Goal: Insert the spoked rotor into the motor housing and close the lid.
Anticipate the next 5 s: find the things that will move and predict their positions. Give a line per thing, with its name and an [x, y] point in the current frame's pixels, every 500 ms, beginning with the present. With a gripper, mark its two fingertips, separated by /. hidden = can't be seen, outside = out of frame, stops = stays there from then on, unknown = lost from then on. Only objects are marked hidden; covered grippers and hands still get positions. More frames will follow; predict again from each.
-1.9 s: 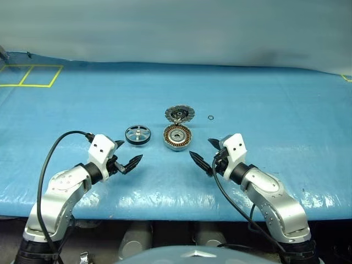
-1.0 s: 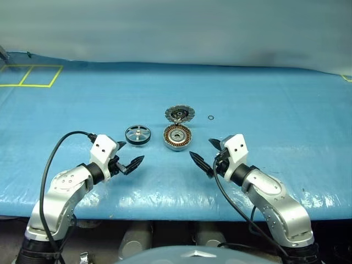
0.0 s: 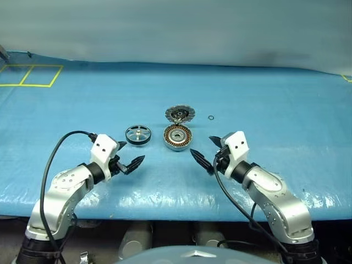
motor housing with copper coils: [177, 137] [176, 137] [174, 137] [172, 137] [172, 137] [172, 137] [173, 136] [173, 136] [174, 136] [173, 141] [171, 147]
round notched metal lid: [180, 114] [178, 113] [176, 113] [173, 113] [173, 113] [174, 112] [176, 112] [175, 112] [177, 113] [177, 118] [178, 125]
left gripper: [127, 142]/[145, 155] [130, 141]/[149, 154] [130, 144]/[148, 158] [131, 144]/[149, 157] [131, 144]/[149, 158] [132, 143]/[150, 156] [133, 149]/[151, 164] [135, 152]/[153, 166] [136, 152]/[154, 167] stops
right gripper: [190, 148]/[209, 136] [202, 129]/[224, 126] [200, 117]/[223, 116] [197, 115]/[218, 115] [195, 123]/[214, 119] [187, 151]/[194, 128] [172, 157]/[176, 127] [172, 157]/[175, 126] [174, 151]/[176, 126] [172, 154]/[174, 131] [169, 161]/[172, 137]

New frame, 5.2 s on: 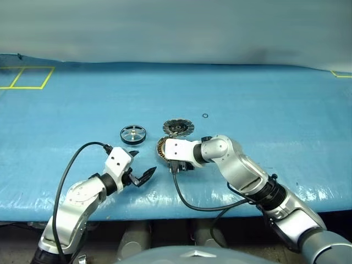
motor housing with copper coils: [171, 150] [168, 152] [169, 151] [168, 151] stops
round notched metal lid: [178, 128] [171, 129] [173, 128] [172, 128] [171, 128] [168, 128] [167, 128] [166, 128] [167, 128] stops
small black washer: [206, 116] [206, 116] [207, 116] [206, 116] [205, 116] [201, 115] [203, 120] [206, 128] [221, 132] [212, 139] [174, 151]
right gripper: [168, 164]/[172, 140] [173, 169]/[178, 141] [186, 168]/[193, 143] [197, 144]/[211, 130] [197, 113]/[216, 112] [195, 116]/[209, 114] [198, 121]/[207, 120] [204, 129]/[208, 127] [220, 133]/[222, 131] [209, 141]/[212, 137] [172, 152]/[175, 148]

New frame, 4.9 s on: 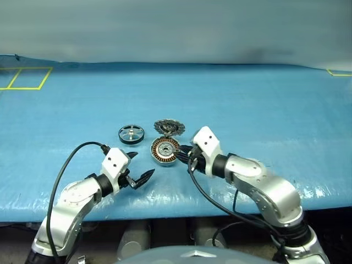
small black washer: [175, 151] [166, 148] [166, 149] [165, 150] [165, 150] [166, 149] [166, 149] hidden hidden [166, 149] [166, 149]
right gripper: [174, 153]/[177, 148] [165, 148]/[167, 146] [164, 150]/[166, 147] [162, 151]/[164, 148] [163, 151]/[165, 148] [163, 149]/[165, 146] [162, 146]/[165, 144] [160, 148]/[162, 146] [159, 147]/[161, 145] [161, 147]/[163, 145] [163, 150]/[164, 148]

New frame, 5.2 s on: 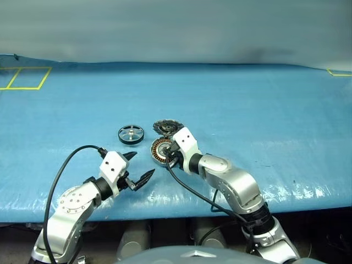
left gripper: [137, 152]/[155, 169] [138, 152]/[155, 169] [138, 152]/[156, 169] [127, 141]/[144, 159] [114, 124]/[127, 142] [117, 114]/[127, 131] [120, 119]/[127, 135] [128, 122]/[136, 136] [126, 128]/[130, 136] [126, 132]/[129, 136] [130, 133]/[132, 138]
right gripper: [163, 151]/[165, 148] [164, 148]/[166, 146] [164, 148]/[166, 147] [170, 153]/[172, 151] [178, 158]/[179, 155] [178, 161]/[179, 159] [178, 163]/[179, 161] stops

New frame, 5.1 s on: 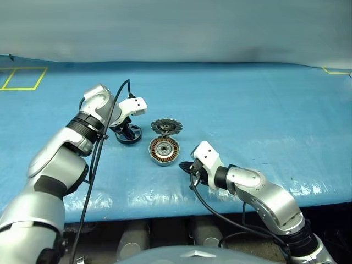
spoked rotor: [129, 134] [127, 130] [124, 144] [143, 158] [163, 149] [166, 146] [164, 144] [164, 144] [164, 145] stops
left gripper: [130, 134]/[133, 138] [128, 129]/[130, 133] [125, 143]/[125, 147] [143, 156]/[143, 162] [164, 147]/[163, 152] [168, 144]/[167, 149] [164, 143]/[164, 148] [164, 143]/[163, 148] [164, 144]/[164, 149] [166, 145]/[164, 150] [167, 146]/[165, 151]
right gripper: [179, 165]/[180, 163] [179, 165]/[180, 163] [182, 165]/[183, 163] [184, 166]/[185, 164] [186, 164]/[187, 163] stops

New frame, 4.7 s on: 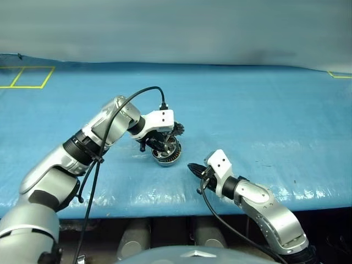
round notched metal lid: [169, 128] [169, 129] [173, 130] [173, 130] [174, 129] [175, 130] [173, 130] [174, 131] stops
left gripper: [167, 146]/[165, 151] [167, 147]/[166, 151] [173, 154]/[171, 158] [163, 155]/[162, 159] [155, 157]/[154, 159] [149, 155]/[150, 157] [151, 155]/[152, 157] [150, 161]/[150, 162] [149, 163]/[149, 164] [149, 159]/[150, 161] [151, 156]/[151, 157]
right gripper: [188, 166]/[189, 164] [188, 164]/[189, 163] [188, 164]/[189, 162] [187, 157]/[188, 156] [176, 150]/[177, 149] [164, 147]/[166, 145] [162, 150]/[163, 148] [163, 154]/[164, 152] [163, 156]/[164, 154] [163, 159]/[164, 157] [193, 162]/[194, 160]

